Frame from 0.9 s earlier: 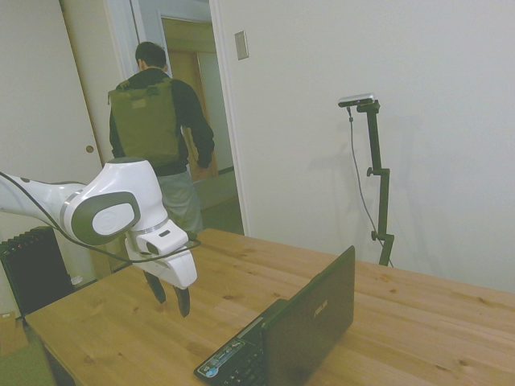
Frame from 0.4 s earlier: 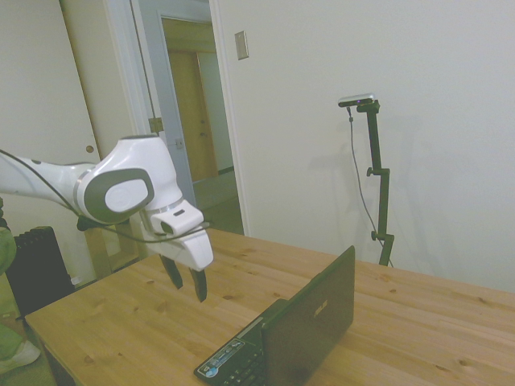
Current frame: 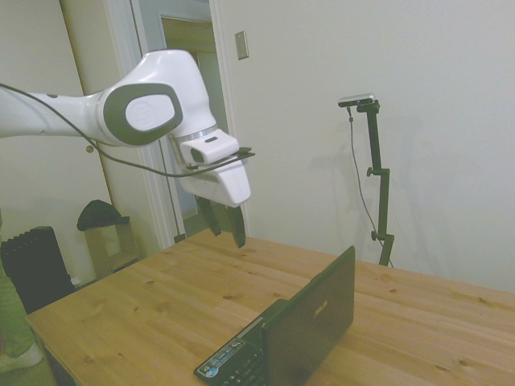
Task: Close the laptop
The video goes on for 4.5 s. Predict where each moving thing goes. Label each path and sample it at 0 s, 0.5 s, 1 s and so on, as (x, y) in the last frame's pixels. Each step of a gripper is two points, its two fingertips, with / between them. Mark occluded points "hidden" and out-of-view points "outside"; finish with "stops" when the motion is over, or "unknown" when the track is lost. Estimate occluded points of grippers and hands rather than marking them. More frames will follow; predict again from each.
black laptop: (288, 335) (288, 335) (288, 335) (288, 335) (288, 335) (287, 335) (286, 335) (285, 335) (276, 339) (269, 343)
gripper: (236, 246)/(215, 236) (299, 262)/(269, 243) outside/(352, 338) (408, 359)/(359, 323) (394, 357)/(350, 324) (383, 349)/(355, 328) (366, 346)/(359, 340) (324, 317)/(324, 317) (285, 300)/(285, 300) (263, 324)/(263, 324)

